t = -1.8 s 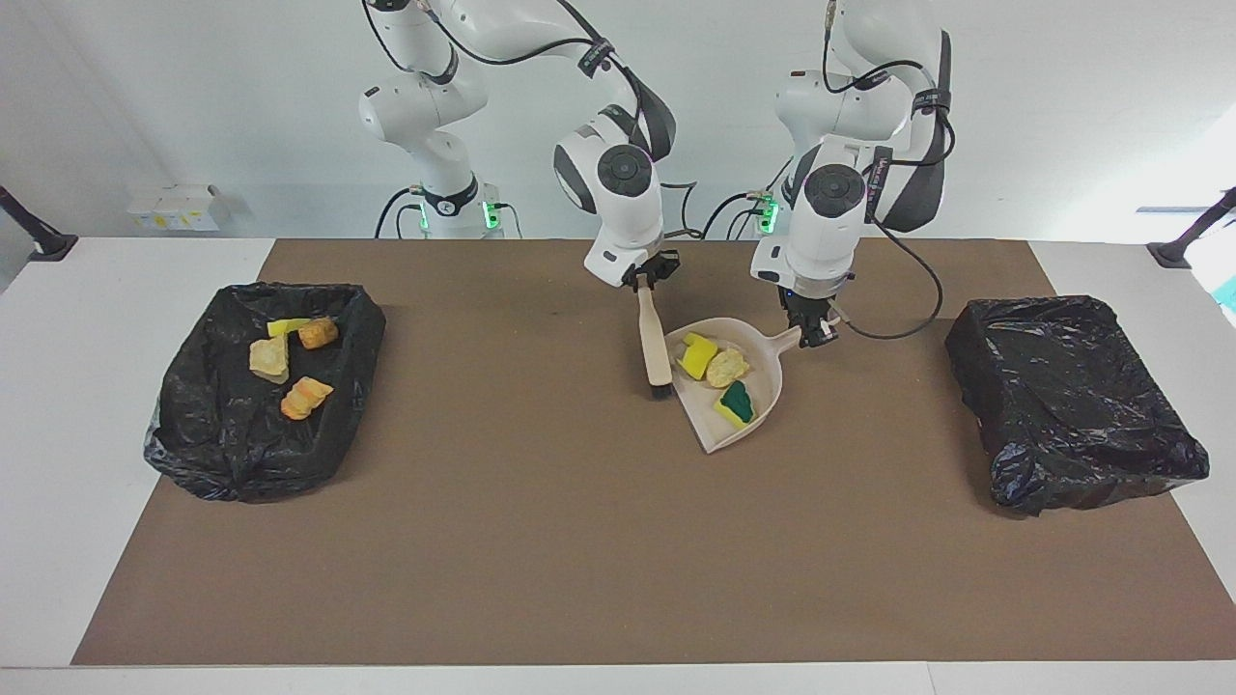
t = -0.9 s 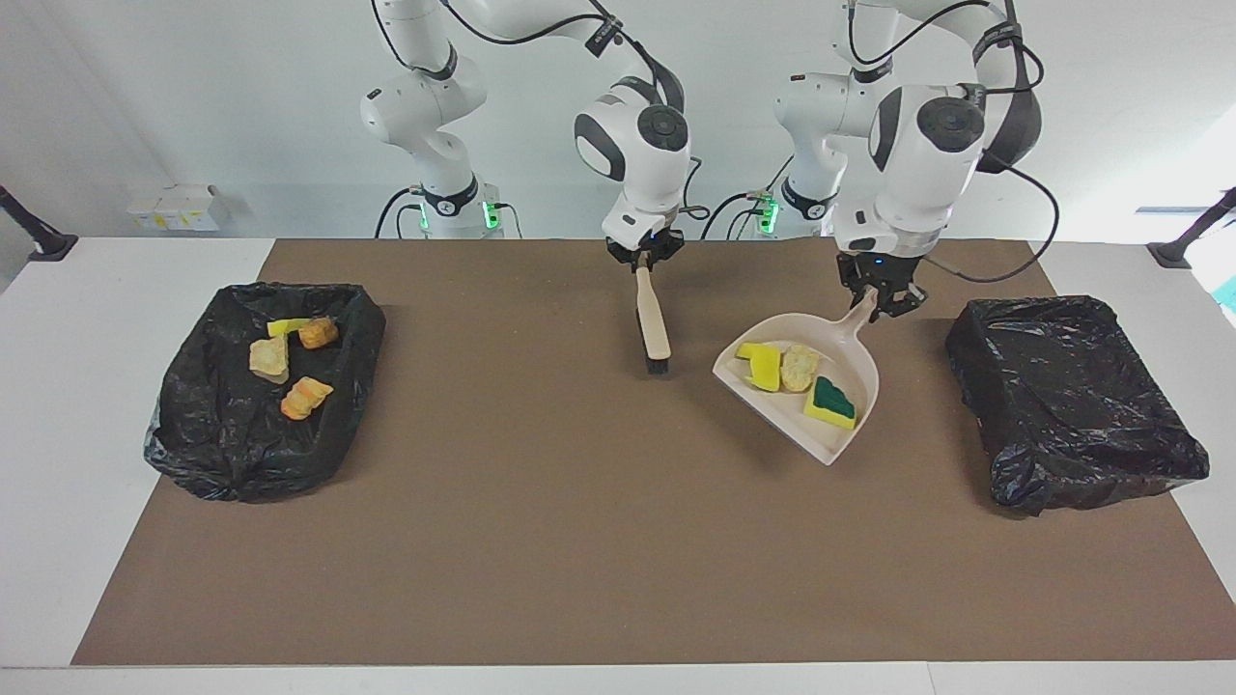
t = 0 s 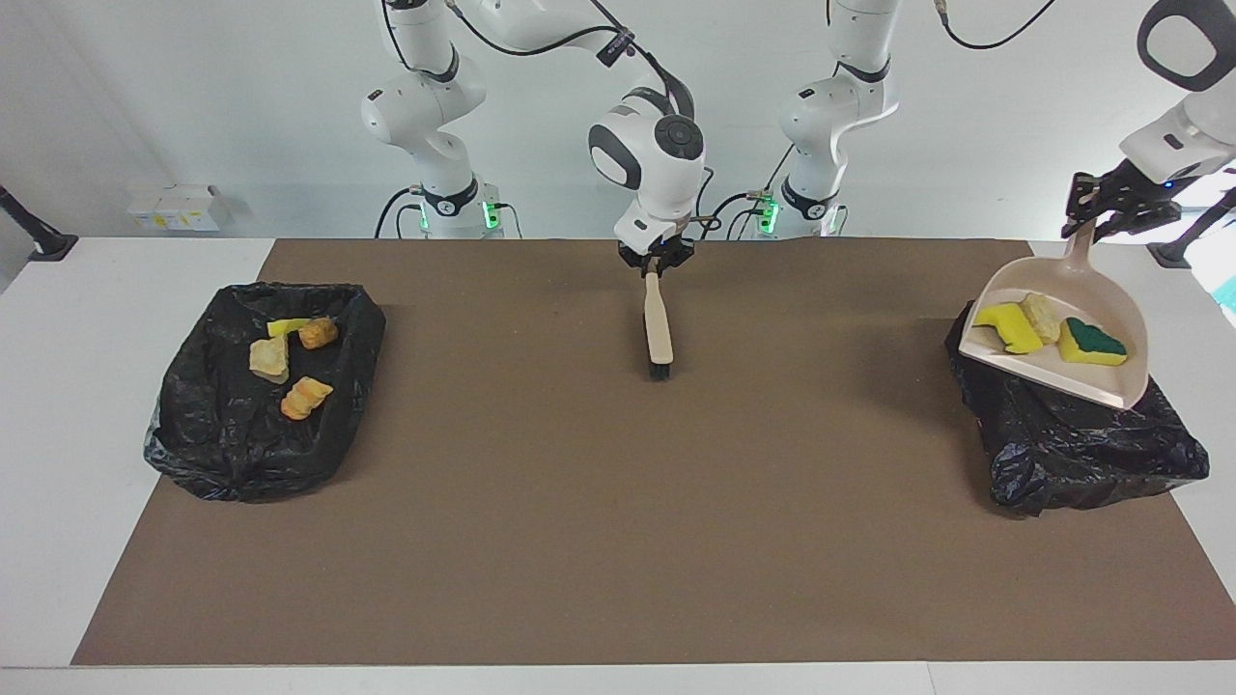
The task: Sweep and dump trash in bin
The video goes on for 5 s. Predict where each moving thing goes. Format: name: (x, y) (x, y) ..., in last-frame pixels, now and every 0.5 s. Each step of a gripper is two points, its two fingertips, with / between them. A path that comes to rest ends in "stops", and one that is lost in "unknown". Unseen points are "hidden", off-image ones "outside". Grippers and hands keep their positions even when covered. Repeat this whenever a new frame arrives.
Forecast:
beige dustpan: (1060, 324) (1135, 303) (1157, 311) (1173, 316) (1174, 318) (1165, 315) (1152, 319) (1153, 320) (1114, 339) (1021, 358) (862, 390)
beige hand brush: (657, 317) (660, 303) (661, 292) stops
yellow sponge piece: (1008, 326) (1077, 309) (1093, 320) (1061, 369) (1072, 361) (1074, 359) (1072, 358) (1072, 355) (1072, 355) hidden (1072, 355)
small bread piece: (1041, 317) (1116, 297) (1135, 309) (1077, 349) (1038, 377) (1031, 382) (1031, 382) (1031, 382) (1031, 382) hidden (1031, 382)
green and yellow sponge: (1093, 342) (1172, 321) (1201, 328) (1204, 336) (1195, 341) (1173, 339) (1108, 365) (1078, 384) (1078, 384) hidden (1078, 384)
robot's left gripper: (1064, 235)/(1085, 241) (1161, 209)/(1185, 214) (1210, 208)/outside outside outside outside (1234, 218)/outside outside (1183, 237)/(1211, 246) (1036, 254)/(1062, 258) (867, 297)/(889, 301)
robot's right gripper: (645, 275)/(658, 275) (647, 261)/(660, 261) (627, 255)/(671, 255) (575, 232)/(628, 228) (487, 230)/(547, 219) (350, 243)/(419, 232) (268, 250)/(342, 251) (253, 221)/(324, 225) (265, 219)/(335, 221) stops

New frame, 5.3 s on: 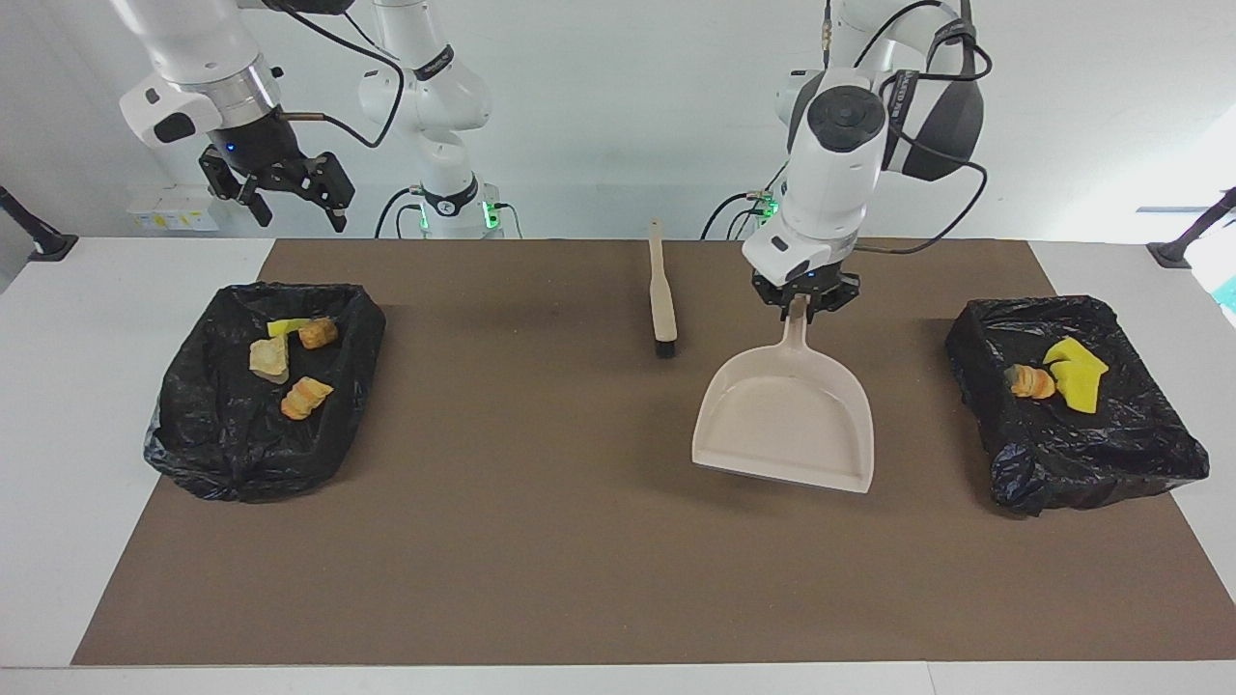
beige dustpan: (786, 409) (684, 455) (655, 461) (664, 459) stops
robot's left gripper: (786, 318)/(807, 320) (673, 369)/(693, 371) (652, 379)/(670, 381) (652, 382)/(671, 382) (693, 360)/(747, 355) (825, 312)/(885, 313) (893, 297)/(955, 300) (950, 241)/(1016, 244) (954, 223)/(1021, 225) stops

